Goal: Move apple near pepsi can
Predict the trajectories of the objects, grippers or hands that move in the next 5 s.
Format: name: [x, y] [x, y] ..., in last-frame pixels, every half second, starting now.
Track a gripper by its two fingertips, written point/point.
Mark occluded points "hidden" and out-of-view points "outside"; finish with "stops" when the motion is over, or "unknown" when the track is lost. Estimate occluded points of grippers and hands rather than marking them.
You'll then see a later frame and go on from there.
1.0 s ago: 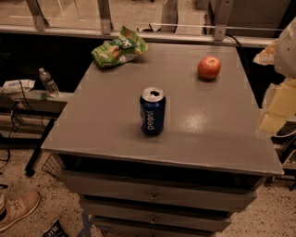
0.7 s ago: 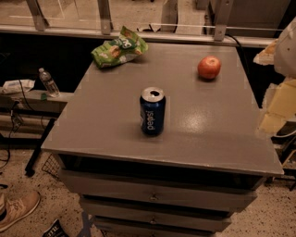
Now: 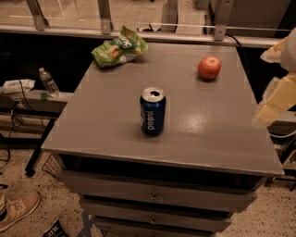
red apple: [209, 68] [209, 68] [209, 68] [209, 68] [209, 68] [209, 68] [209, 68] [208, 68] [203, 69] [202, 68] [201, 65]
robot gripper: [256, 124]/[261, 57] [245, 113]/[257, 59] [236, 102]/[250, 55] [223, 87]/[240, 49] [209, 75]/[230, 44] [199, 72]/[220, 47] [191, 71]/[211, 50] [189, 74]/[207, 54] [192, 74]/[199, 62] [192, 73]/[199, 61] [192, 71]/[199, 57]

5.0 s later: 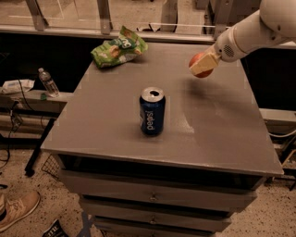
red apple: [201, 65] [198, 67] [198, 73] [196, 83] [192, 92] [188, 101] [185, 106] [183, 108] stops
robot gripper: [192, 71]/[199, 57] [189, 75]/[197, 59] [189, 82]/[196, 64] [189, 92]/[193, 71] [186, 102]/[188, 79] [183, 112]/[184, 87] [180, 118]/[180, 92] [178, 120]/[177, 94] [177, 121]/[177, 94] [176, 121]/[176, 94] [180, 127]/[177, 87]

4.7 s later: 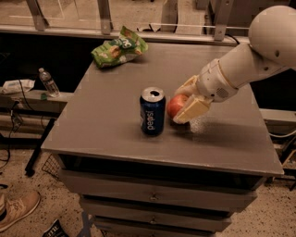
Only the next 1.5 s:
robot gripper: [176, 120]/[175, 94] [182, 130]/[178, 84] [194, 131]/[192, 78] [204, 130]/[205, 76]

